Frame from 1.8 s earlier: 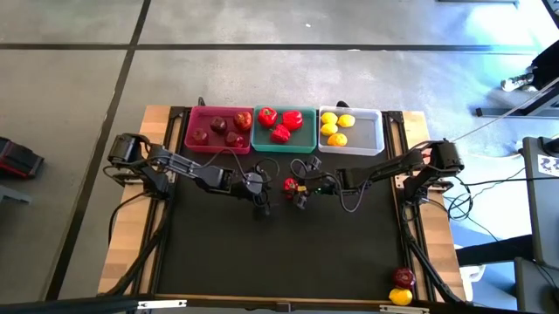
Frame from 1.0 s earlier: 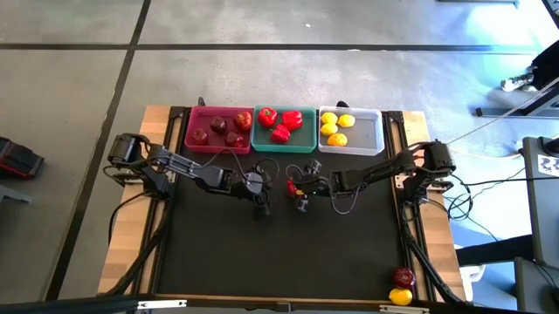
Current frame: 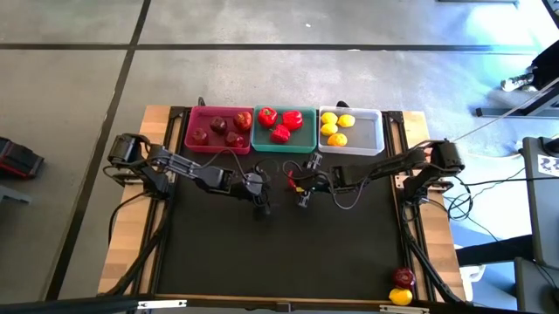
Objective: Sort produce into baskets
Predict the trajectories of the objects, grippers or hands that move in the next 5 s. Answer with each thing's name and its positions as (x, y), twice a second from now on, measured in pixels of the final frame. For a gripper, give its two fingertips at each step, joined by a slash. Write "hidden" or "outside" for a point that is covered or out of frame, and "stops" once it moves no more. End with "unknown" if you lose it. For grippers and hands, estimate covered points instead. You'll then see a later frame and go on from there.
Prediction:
red bell pepper: (295, 180) (300, 155) (303, 143) (304, 139) (305, 136) stops
right gripper: (291, 187)/(298, 173) (296, 162)/(303, 148) (299, 150)/(306, 136) (300, 146)/(307, 133) (301, 143)/(308, 130) (301, 143)/(309, 128) (302, 141)/(311, 124) (305, 152)/(312, 135) (308, 174)/(314, 155) (318, 207)/(318, 187) (328, 231)/(322, 208)

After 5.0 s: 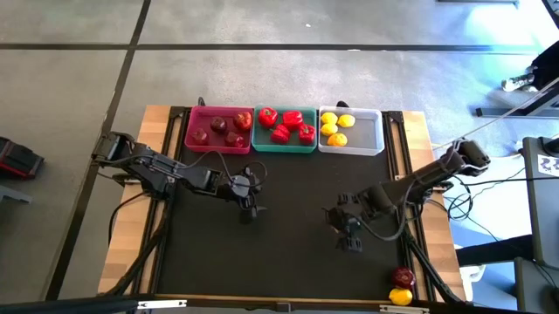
dark red apple: (403, 278) hidden hidden hidden hidden hidden (329, 219) (309, 196) (306, 197) (300, 194) (303, 199)
left gripper: (266, 208)/(265, 187) (267, 208)/(265, 186) (267, 207)/(265, 186) (267, 207)/(264, 186) (266, 207)/(264, 186) (266, 204)/(262, 185) (265, 204)/(262, 185) (267, 203)/(264, 183) (273, 202)/(268, 181) stops
right gripper: (328, 231)/(322, 208) (353, 253)/(353, 230) (379, 274)/(383, 252) (395, 286)/(401, 266) (395, 284)/(403, 268) (376, 273)/(380, 256) (326, 228)/(330, 211) (307, 205)/(311, 188) (304, 206)/(308, 188) (298, 203)/(302, 185) (297, 202)/(302, 182)

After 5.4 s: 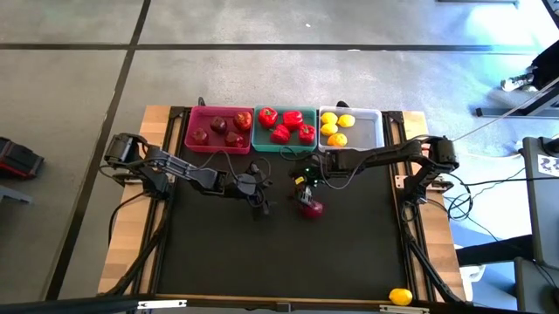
dark red apple: (312, 208) (311, 213) (310, 213) (307, 215) (307, 215) (309, 215) (308, 211) (305, 209) (298, 212) stops
left gripper: (277, 203)/(273, 183) (280, 205)/(275, 185) (287, 212)/(283, 191) (296, 213)/(291, 192) (302, 216)/(299, 198) (310, 221)/(311, 205) (310, 220)/(310, 203) (308, 218)/(308, 202) (301, 222)/(301, 203) (297, 220)/(297, 199) (296, 222)/(297, 201)
right gripper: (295, 200)/(301, 180) (307, 208)/(307, 188) (308, 215)/(307, 195) (304, 213)/(304, 193) (321, 214)/(321, 194) (326, 216)/(330, 197) (325, 217)/(329, 198) (329, 216)/(331, 196) (326, 216)/(325, 196) (307, 221)/(305, 197) (303, 223)/(299, 199)

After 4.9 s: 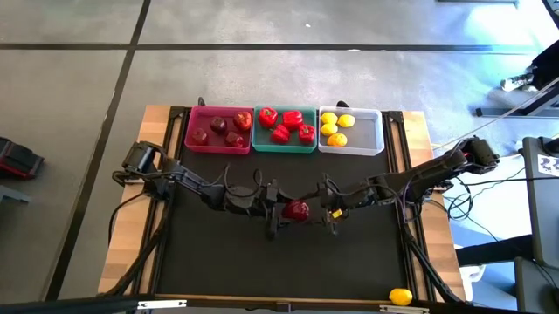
dark red apple: (296, 211) (295, 212) (295, 212) (295, 211) (297, 202) (299, 192) (293, 195) stops
left gripper: (297, 222)/(297, 201) (294, 225)/(297, 201) (295, 225)/(297, 200) (295, 224)/(298, 198) (290, 225)/(291, 200) (282, 223)/(280, 201) (276, 215)/(273, 197) (276, 215)/(273, 197) (276, 215)/(273, 197) (276, 215)/(273, 197) (284, 213)/(279, 193)
right gripper: (304, 223)/(299, 199) (300, 220)/(298, 201) (300, 219)/(298, 201) (300, 219)/(298, 201) (300, 211)/(299, 193) (298, 200)/(299, 183) (292, 204)/(295, 186) stops

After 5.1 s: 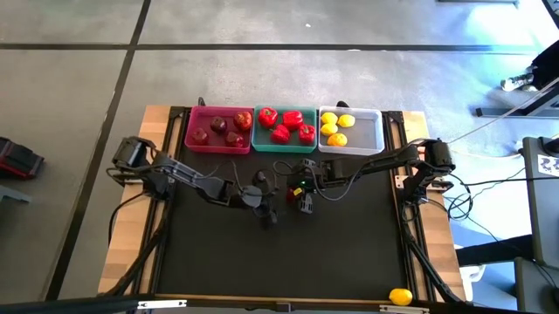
dark red apple: (294, 195) (303, 195) (313, 194) (311, 193) (309, 192) (306, 188) (307, 188) (308, 188) (308, 185) (305, 169) (313, 161)
left gripper: (286, 212)/(281, 192) (291, 206)/(286, 187) (297, 200)/(291, 182) (307, 200)/(302, 183) (308, 198)/(305, 183) (301, 193)/(299, 178) (301, 197)/(300, 180) (300, 200)/(301, 182) (299, 202)/(301, 183) (296, 197)/(298, 179) (299, 191)/(299, 174)
right gripper: (293, 204)/(295, 187) (306, 203)/(309, 184) (320, 201)/(323, 182) (326, 202)/(331, 183) (318, 205)/(324, 185) (317, 206)/(319, 186) (315, 204)/(320, 185) (313, 202)/(321, 183) (312, 200)/(321, 182) (312, 195)/(321, 178) (312, 187)/(319, 170)

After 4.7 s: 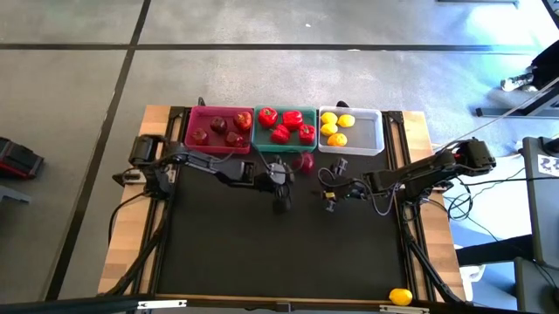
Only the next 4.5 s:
dark red apple: (304, 163) (319, 160) (318, 160) (317, 160) (304, 160) (293, 165) (294, 164) (298, 165) (298, 168) (300, 173)
left gripper: (295, 195)/(297, 178) (302, 188)/(300, 172) (302, 188)/(300, 172) (302, 188)/(300, 172) (302, 188)/(300, 172) (295, 181)/(293, 164) (294, 180)/(292, 162) (296, 181)/(293, 165) (295, 183)/(292, 166) (281, 195)/(280, 178)
right gripper: (313, 194)/(321, 176) (311, 183)/(319, 167) (314, 178)/(325, 160) (314, 174)/(322, 156) (311, 178)/(318, 160) (307, 175)/(314, 158) (300, 176)/(306, 157) (296, 174)/(302, 156) (296, 177)/(302, 159) (298, 182)/(303, 165)

